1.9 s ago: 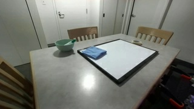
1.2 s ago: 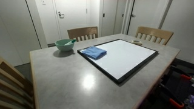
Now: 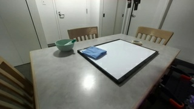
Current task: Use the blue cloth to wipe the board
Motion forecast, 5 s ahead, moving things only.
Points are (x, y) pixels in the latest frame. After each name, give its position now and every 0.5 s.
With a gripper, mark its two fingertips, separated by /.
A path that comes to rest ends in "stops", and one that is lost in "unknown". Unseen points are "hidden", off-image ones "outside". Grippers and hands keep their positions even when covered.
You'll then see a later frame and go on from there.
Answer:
gripper: (135, 10)/(130, 8) (130, 11)/(123, 10) (114, 24)/(108, 23) (107, 31)/(102, 30) (105, 39)/(99, 38) (104, 42)/(98, 42) (103, 43)/(98, 43) (102, 46)/(97, 46) (100, 49)/(95, 49) (99, 50)/(95, 50) (97, 50)/(95, 50)

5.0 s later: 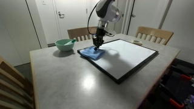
blue cloth: (93, 53) (89, 52) (85, 52) (86, 51) (89, 50) (95, 49) (102, 48) (109, 46) (115, 44) (121, 43) (126, 42)
gripper: (97, 50)/(95, 50) (92, 50)/(92, 50) (89, 50)/(89, 50) (91, 50)/(90, 50) (94, 49)/(93, 49) (99, 48)/(99, 48) (105, 47)/(105, 47) (111, 45)/(111, 46) (118, 43)/(118, 44) (123, 43)/(123, 43) (128, 42)/(128, 42)

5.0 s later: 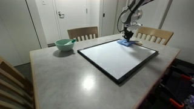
blue cloth: (126, 42) (128, 41) (132, 35) (136, 38) (135, 43) (134, 45) (128, 46) (120, 48) (114, 50) (109, 51) (105, 51)
gripper: (128, 42)/(128, 42) (130, 38)/(130, 39) (133, 30)/(133, 30) (136, 31)/(135, 31) (132, 43)/(132, 43) (129, 46)/(129, 46) (122, 47)/(122, 47) (114, 49)/(114, 49) (109, 51)/(108, 51) (103, 52)/(103, 53) (99, 53)/(99, 53)

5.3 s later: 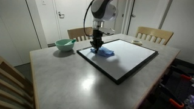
blue cloth: (103, 51) (97, 53) (94, 54) (92, 55) (90, 55) (86, 55) (79, 63) (89, 71) (100, 71) (106, 65) (110, 61)
gripper: (97, 53)/(96, 53) (91, 55)/(90, 55) (86, 56)/(85, 56) (85, 57)/(85, 57) (83, 53)/(83, 53) (82, 46)/(82, 46) (74, 52)/(73, 52) (86, 64)/(85, 64) (106, 64)/(105, 64) (111, 58)/(111, 58) (113, 57)/(113, 58)

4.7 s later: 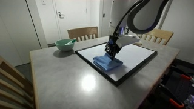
blue cloth: (108, 63) (111, 60) (114, 58) (117, 56) (123, 55) (128, 54) (134, 52) (139, 50) (141, 47) (144, 44) (148, 40)
gripper: (112, 59)/(112, 59) (114, 56)/(114, 57) (117, 55)/(117, 55) (119, 54)/(119, 54) (123, 54)/(122, 54) (128, 52)/(128, 52) (136, 49)/(136, 49) (140, 47)/(140, 47) (142, 44)/(142, 44) (145, 39)/(145, 40) (149, 32)/(149, 32)

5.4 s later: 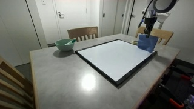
blue cloth: (147, 43) (147, 47) (147, 51) (144, 53) (139, 54) (135, 56) (130, 59) (126, 61) (120, 63) (115, 64) (114, 66)
gripper: (147, 37)/(147, 37) (150, 44)/(150, 44) (146, 51)/(146, 51) (141, 54)/(140, 55) (136, 56)/(136, 56) (131, 58)/(131, 58) (127, 61)/(126, 61) (122, 64)/(122, 64) (115, 65)/(115, 65) (109, 67)/(109, 67) (107, 70)/(107, 71)

